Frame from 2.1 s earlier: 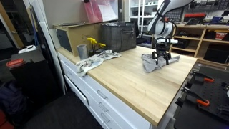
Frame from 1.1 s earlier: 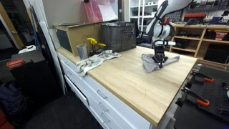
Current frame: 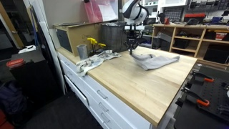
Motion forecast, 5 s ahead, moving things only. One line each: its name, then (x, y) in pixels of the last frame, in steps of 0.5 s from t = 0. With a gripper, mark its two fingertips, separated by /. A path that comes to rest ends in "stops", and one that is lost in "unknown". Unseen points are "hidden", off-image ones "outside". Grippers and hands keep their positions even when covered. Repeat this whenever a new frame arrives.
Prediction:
grey towel: (154, 61) (149, 63) (149, 63) (149, 63) (149, 63) (149, 63) (149, 63) (149, 63) (148, 63) (145, 60) (143, 57)
gripper: (131, 55)/(131, 55) (123, 54)/(119, 54) (133, 51)/(123, 52) (144, 52)/(135, 54) (148, 53)/(139, 55) (146, 55)/(137, 56) (143, 57)/(137, 57) (142, 57)/(140, 57) (139, 55)/(138, 55) (135, 49)/(135, 49) (136, 45)/(135, 45)

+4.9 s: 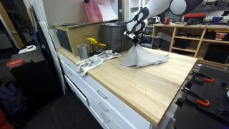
gripper: (136, 46)/(135, 45) (138, 45)/(135, 44) (140, 45)/(134, 42) (142, 47)/(135, 45) (156, 49)/(146, 48) (169, 54)/(158, 56) (172, 59)/(160, 61) (169, 62)/(158, 63) (166, 61)/(155, 61) (165, 62)/(154, 63) (169, 62)/(158, 62)

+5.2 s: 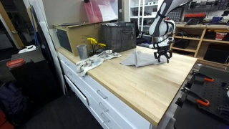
grey towel: (144, 59) (143, 59) (143, 59) (145, 61) (148, 62) stops
gripper: (168, 63)/(160, 63) (163, 64)/(161, 64) (161, 62)/(161, 62) (168, 56)/(168, 56) (174, 50)/(173, 50) (179, 49)/(172, 50) (171, 50)/(160, 51) (153, 54)/(143, 55) (142, 57)/(132, 58) (135, 59)/(126, 60) (130, 62)/(124, 63)

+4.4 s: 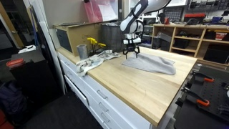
grey towel: (150, 63) (149, 64) (148, 64) (147, 64) (145, 65) (143, 65) stops
gripper: (136, 58)/(127, 59) (131, 63)/(124, 63) (129, 62)/(126, 62) (123, 63)/(122, 63) (119, 59)/(117, 59) (125, 54)/(118, 54) (138, 51)/(129, 52) (153, 56)/(142, 57) (168, 65)/(154, 67) (178, 64)/(166, 68) (178, 62)/(166, 66)

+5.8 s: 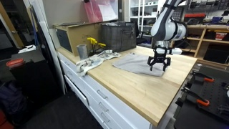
gripper: (163, 71)/(152, 71) (163, 71)/(151, 70) (165, 73)/(153, 71) (165, 75)/(153, 73) (156, 75)/(150, 74) (151, 75)/(151, 75) (152, 76)/(152, 76) (167, 84)/(163, 82) (169, 75)/(159, 72) (169, 70)/(158, 70) (163, 64)/(153, 65)

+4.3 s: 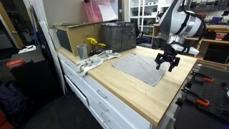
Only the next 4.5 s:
gripper: (170, 71)/(158, 70) (165, 67)/(156, 68) (158, 55)/(149, 56) (158, 54)/(148, 54) (147, 45)/(139, 46) (140, 34)/(134, 37) (138, 28)/(133, 30) (137, 27)/(131, 29) (137, 20)/(130, 22) (137, 17)/(130, 18)

